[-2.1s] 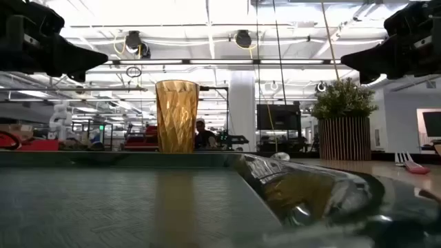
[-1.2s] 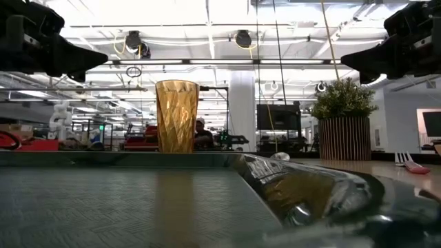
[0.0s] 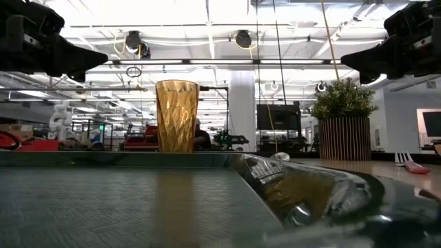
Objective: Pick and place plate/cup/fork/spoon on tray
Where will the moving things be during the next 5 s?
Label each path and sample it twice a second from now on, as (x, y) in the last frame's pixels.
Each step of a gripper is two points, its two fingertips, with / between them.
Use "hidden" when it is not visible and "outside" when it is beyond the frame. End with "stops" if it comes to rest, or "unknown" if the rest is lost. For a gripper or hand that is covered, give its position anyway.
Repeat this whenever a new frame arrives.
robot's left gripper: (108, 58)/(108, 58) (108, 58)/(108, 58) (108, 58)/(108, 58) (108, 58)/(108, 58) (108, 58)/(108, 58) (108, 58)/(108, 58) (109, 51)/(108, 51) (113, 13)/(112, 13) outside (132, 23)/(132, 23) (141, 34)/(141, 34)
robot's right gripper: (336, 65)/(336, 65) (336, 65)/(336, 65) (335, 57)/(335, 57) outside outside outside outside outside (250, 28)/(250, 28) (244, 55)/(244, 55) (207, 66)/(205, 66)

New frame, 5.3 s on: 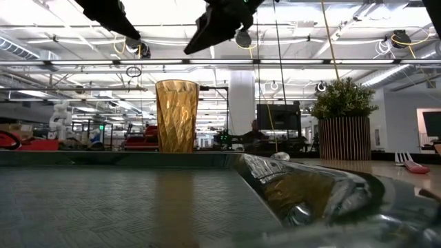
amber textured cup: (177, 117) (177, 117) (178, 117) (180, 95) (185, 78) (192, 75) (196, 74) (199, 71) (203, 68) (204, 68) (193, 75)
robot's left gripper: (140, 38)/(140, 38) (140, 38)/(140, 38) (140, 38)/(140, 38) (149, 29)/(148, 29) (171, 7)/(164, 2) (185, 18)/(174, 15) (177, 23)/(170, 23) (168, 27)/(158, 28) (178, 7)/(165, 11) (185, 15)/(169, 19) (179, 19)/(162, 22)
robot's right gripper: (190, 50)/(185, 51) (183, 70)/(177, 70) (187, 87)/(184, 86) (187, 67)/(187, 67) (199, 40)/(199, 40) (205, 23)/(205, 23) (212, 23)/(212, 23) (222, 14)/(222, 14) (222, 13)/(222, 13) (228, 13)/(227, 13) (215, 13)/(215, 14)

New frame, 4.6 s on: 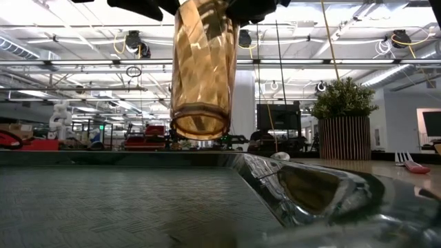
amber textured cup: (204, 68) (190, 76) (176, 85) (170, 90) (161, 84) (153, 78) (150, 76) (152, 76) (149, 75) (146, 75) (145, 76)
robot's left gripper: (183, 15)/(166, 19) (178, 20)/(161, 22) (169, 27)/(154, 29) (163, 24)/(149, 25) (171, 23)/(162, 22) (174, 23)/(166, 22) (166, 11)/(152, 6) (158, 24)/(135, 16) (156, 31)/(135, 26) (151, 36)/(127, 32) (140, 38)/(122, 39)
robot's right gripper: (228, 12)/(228, 13) (212, 15)/(212, 15) (202, 33)/(202, 33) (190, 40)/(189, 40) (176, 35)/(176, 35) (166, 19)/(166, 19) (168, 25)/(168, 25) (171, 29)/(170, 29) (168, 23)/(167, 24) (168, 21)/(167, 21) (167, 12)/(167, 12)

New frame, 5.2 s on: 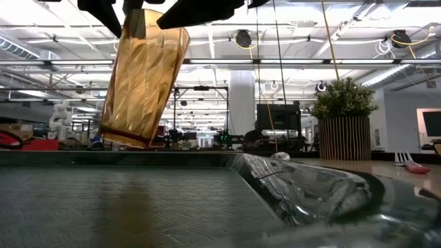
amber textured cup: (144, 76) (144, 77) (147, 78) (152, 79) (158, 78) (155, 76) (96, 65) (29, 56) (7, 62) (6, 71) (4, 79)
robot's left gripper: (136, 40)/(122, 41) (134, 39)/(124, 40) (129, 41)/(124, 41) (127, 41)/(126, 41) (130, 40)/(129, 40) (129, 40)/(129, 40) (82, 10)/(82, 10) outside outside outside outside
robot's right gripper: (168, 10)/(167, 11) (168, 11)/(168, 11) (170, 7)/(165, 9) (173, 6)/(161, 10) outside/(154, 7) outside (204, 1)/(193, 2) outside outside stops

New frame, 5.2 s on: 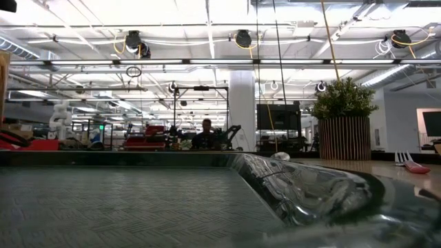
orange plate: (438, 149) (438, 149) (438, 149) (438, 149) (438, 149) (438, 149) (437, 150) (436, 151) (432, 144) (416, 109) (372, 75)

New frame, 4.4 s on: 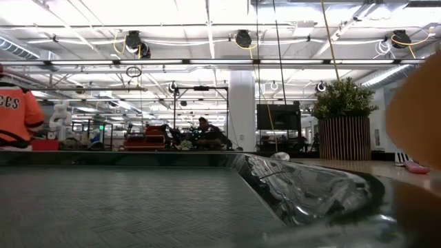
orange plate: (424, 116) (382, 83) (331, 45) (195, 30) (112, 30) (85, 34) (64, 55) (53, 70) (35, 107) (34, 132) (38, 152)
robot's right gripper: outside outside outside outside outside outside (165, 10)/(165, 10) (145, 49)/(145, 49) (139, 46)/(126, 36) (128, 4)/(118, 6) (194, 20)/(192, 26)

